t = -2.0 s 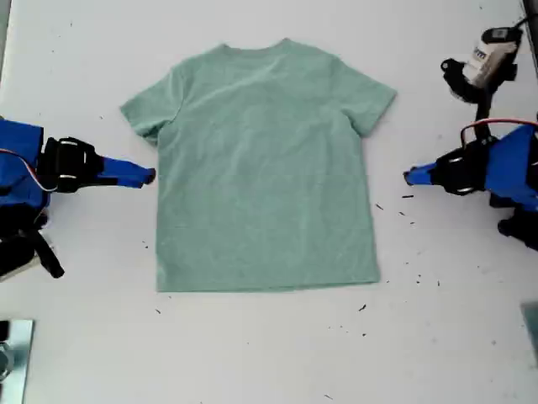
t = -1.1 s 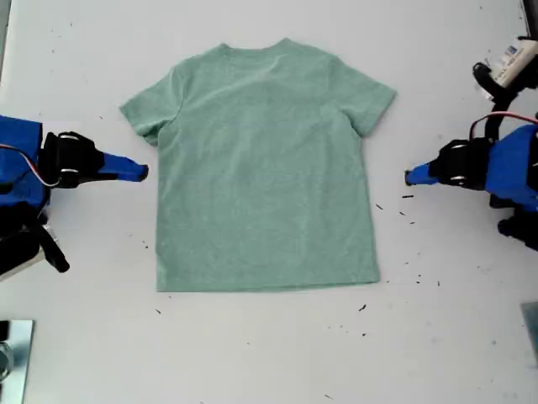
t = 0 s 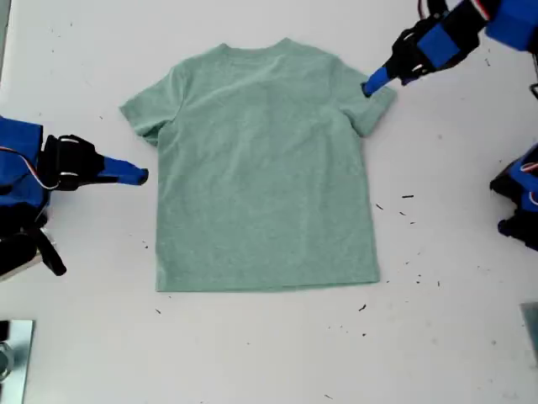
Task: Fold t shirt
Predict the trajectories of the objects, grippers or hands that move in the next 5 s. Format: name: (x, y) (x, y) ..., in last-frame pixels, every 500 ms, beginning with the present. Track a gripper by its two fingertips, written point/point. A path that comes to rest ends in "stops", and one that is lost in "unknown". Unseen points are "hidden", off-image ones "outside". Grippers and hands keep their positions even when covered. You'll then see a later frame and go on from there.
green t-shirt: (261, 164) (273, 157) (277, 161) (280, 165) (281, 167) (281, 167) (281, 167) (281, 167) (281, 167) (274, 162) (258, 147)
robot's left gripper: (145, 185)/(145, 185) (145, 185)/(145, 185) (145, 185)/(145, 185) (145, 185)/(145, 185) (145, 185)/(146, 184) (145, 185)/(145, 185) (137, 148)/(137, 148) (178, 51)/(179, 51) (182, 74)/(200, 78) (187, 85)/(191, 86) (179, 34)/(180, 34)
robot's right gripper: (399, 73)/(373, 79) (393, 76)/(390, 77) (381, 50)/(380, 50) (285, 102)/(277, 104) (300, 72)/(278, 76) (418, 150)/(415, 151) (429, 160)/(426, 160) (428, 158)/(426, 158) stops

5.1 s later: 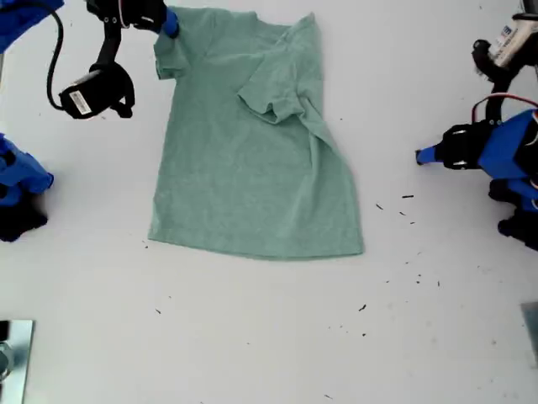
green t-shirt: (252, 141) (259, 147) (256, 145) (251, 143) (251, 143) (251, 143) (255, 143) (267, 145) (272, 151) (263, 153) (258, 155)
robot's left gripper: (185, 36)/(185, 36) (277, 85)/(278, 86) (218, 48)/(228, 49) (143, 179)/(143, 179) (142, 183)/(142, 183) stops
robot's right gripper: (427, 156)/(425, 156) (427, 156)/(425, 156) (428, 157)/(425, 157) (428, 157)/(425, 157) (409, 143)/(391, 146) (350, 148)/(328, 156) (352, 171)/(332, 178) (368, 173)/(367, 174) (331, 155)/(330, 155) (276, 192)/(274, 192) (281, 194)/(262, 201)

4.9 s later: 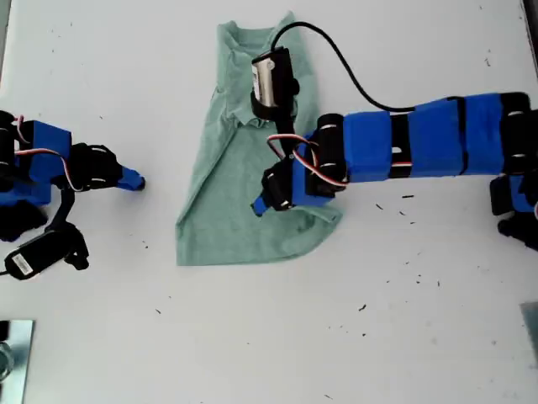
green t-shirt: (260, 154) (252, 159) (249, 161) (251, 160) (251, 160) (251, 160) (251, 160) (245, 162) (240, 165) (248, 163) (257, 160)
robot's left gripper: (142, 186)/(142, 186) (143, 186)/(143, 186) (144, 185)/(145, 185) (144, 185)/(145, 185) (143, 185)/(143, 185) (154, 166)/(161, 169) (161, 180)/(184, 192) (175, 200)/(178, 202) (176, 205)/(177, 205) (197, 179)/(197, 179) (253, 208)/(254, 208)
robot's right gripper: (279, 194)/(261, 201) (284, 175)/(264, 184) (327, 180)/(306, 190) (382, 166)/(379, 168) (427, 154)/(424, 155) stops

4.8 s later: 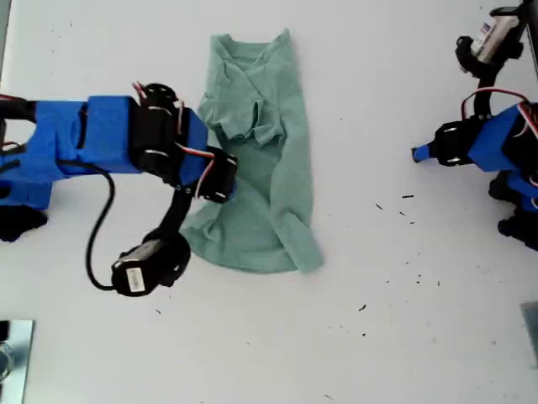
green t-shirt: (256, 161) (259, 160) (262, 159) (262, 159) (262, 159) (262, 158) (262, 156) (262, 153) (263, 146) (264, 138) (264, 130)
robot's left gripper: (229, 196)/(229, 197) (260, 215)/(279, 222) (194, 174)/(200, 175) (151, 203)/(152, 203) (163, 194)/(163, 194) (190, 235)/(209, 247) (209, 248)/(230, 261) (229, 262)/(231, 263) (226, 305)/(228, 306) (246, 226)/(247, 227) (240, 111)/(259, 112)
robot's right gripper: (427, 154)/(424, 154) (427, 153)/(424, 154) (426, 153)/(424, 154) (427, 153)/(424, 154) (409, 152)/(406, 153) (334, 194)/(308, 214) (317, 222)/(292, 243) (309, 235)/(307, 236) (317, 260)/(315, 262) (295, 166)/(293, 167) (307, 80)/(274, 83)

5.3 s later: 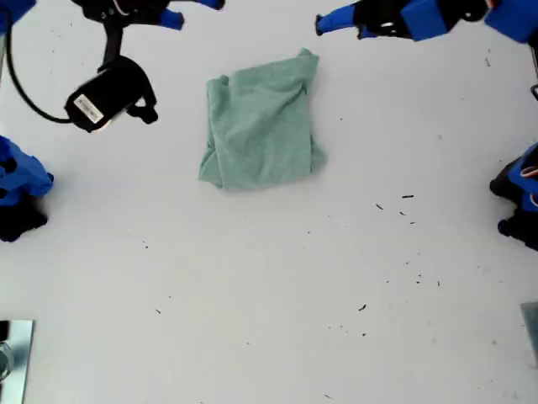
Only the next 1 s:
robot's left gripper: (191, 30)/(214, 19) (155, 149)/(155, 149) (145, 196)/(149, 193)
robot's right gripper: (362, 22)/(333, 16) (422, 118)/(419, 118) (421, 162)/(419, 161)

